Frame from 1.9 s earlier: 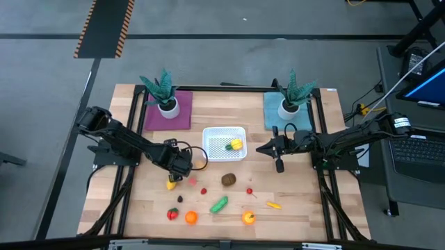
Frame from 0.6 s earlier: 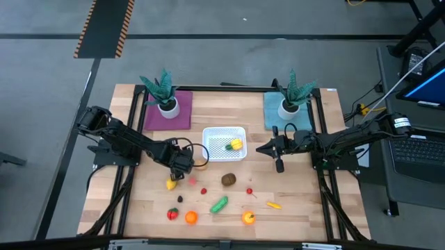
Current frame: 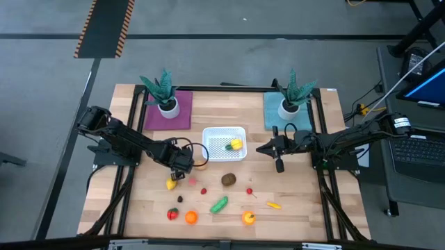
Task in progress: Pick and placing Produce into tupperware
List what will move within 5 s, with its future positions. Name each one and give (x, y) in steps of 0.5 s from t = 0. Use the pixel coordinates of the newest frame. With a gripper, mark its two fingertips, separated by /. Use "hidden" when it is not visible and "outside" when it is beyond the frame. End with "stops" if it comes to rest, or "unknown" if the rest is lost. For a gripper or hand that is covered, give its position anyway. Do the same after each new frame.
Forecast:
red strawberry: hidden hidden hidden (185, 152) (187, 155) (188, 155) (189, 142) (193, 138) (202, 136) (212, 134) (214, 136)
robot's left gripper: (180, 157)/(181, 162) (179, 158)/(180, 162) (181, 157)/(182, 161) (183, 150)/(184, 154) (189, 153)/(189, 158) (190, 153)/(190, 157) (189, 140)/(190, 144) (194, 136)/(195, 140) (204, 134)/(205, 138) (213, 132)/(214, 136) (212, 134)/(213, 138)

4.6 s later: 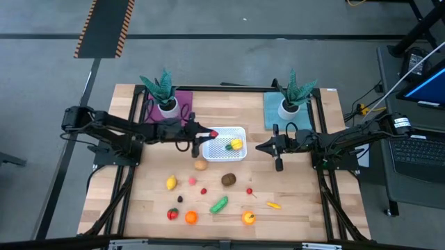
robot's left gripper: (214, 132)/(215, 137) (211, 134)/(212, 138) (211, 135)/(212, 139) (215, 139)/(215, 144) (215, 139)/(215, 144) (215, 136)/(216, 144) (215, 134)/(215, 141) (204, 137)/(205, 144) (197, 141)/(198, 148) stops
robot's right gripper: (256, 148)/(256, 147) (256, 148)/(256, 147) (256, 148)/(256, 147) (256, 148)/(256, 147) (256, 148)/(256, 148) (256, 148)/(256, 148) (256, 148)/(256, 148) (257, 147)/(257, 145) (257, 147)/(257, 145) (257, 151)/(258, 141) (260, 159)/(259, 145)

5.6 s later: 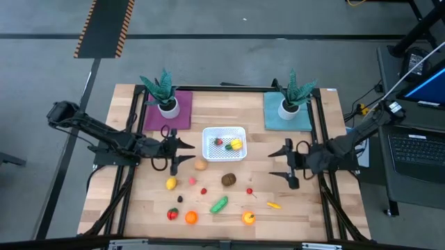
yellow chili pepper: (274, 205) (274, 205) (274, 205) (274, 205) (274, 205) (274, 205) (274, 205) hidden hidden hidden (267, 183)
robot's right gripper: (270, 173)/(269, 158) (273, 183)/(275, 167) (276, 202)/(279, 186) (275, 208)/(280, 194) (271, 217)/(274, 201) (272, 213)/(275, 198) (273, 211)/(277, 198) (273, 209)/(276, 198) (273, 204)/(274, 202) (271, 200)/(271, 200) (267, 181)/(267, 181)

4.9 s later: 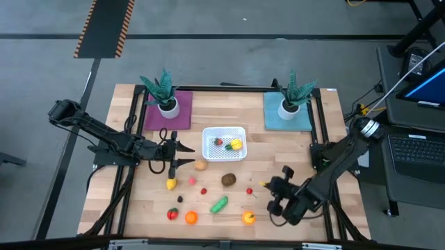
yellow chili pepper: (266, 186) (268, 170) (268, 167) (268, 162) (264, 153) (253, 148) (243, 142) (235, 138) (235, 141) stops
robot's right gripper: (266, 185)/(266, 185) (265, 171)/(265, 171) (264, 166)/(264, 166) (262, 163)/(262, 163) (260, 152)/(260, 152) (259, 142)/(259, 142) (245, 139)/(245, 139) (230, 139)/(230, 139) (232, 147)/(232, 147) stops

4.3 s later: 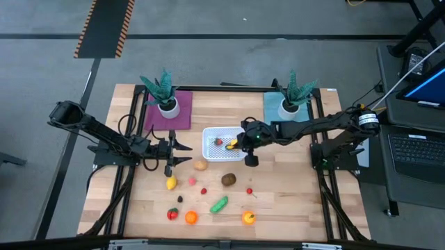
yellow chili pepper: (235, 143) (234, 144) (233, 145) (231, 147) (226, 156) stops
robot's right gripper: (233, 148)/(233, 147) (231, 149)/(231, 149) (231, 150)/(231, 150) (231, 150)/(231, 149) (230, 151)/(230, 145) (235, 146)/(235, 138) (244, 143)/(244, 136) (244, 149)/(244, 142) stops

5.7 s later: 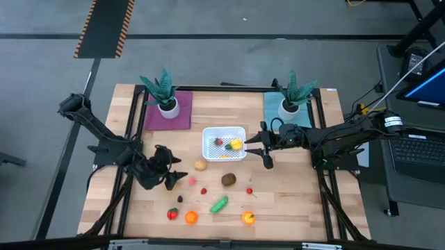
robot's left gripper: (182, 161)/(188, 174) (167, 169)/(179, 179) (157, 182)/(173, 187) (161, 181)/(176, 185) (162, 179)/(178, 183) (163, 182)/(178, 186) (165, 180)/(180, 184) (167, 181)/(181, 185) (166, 181)/(180, 184) stops

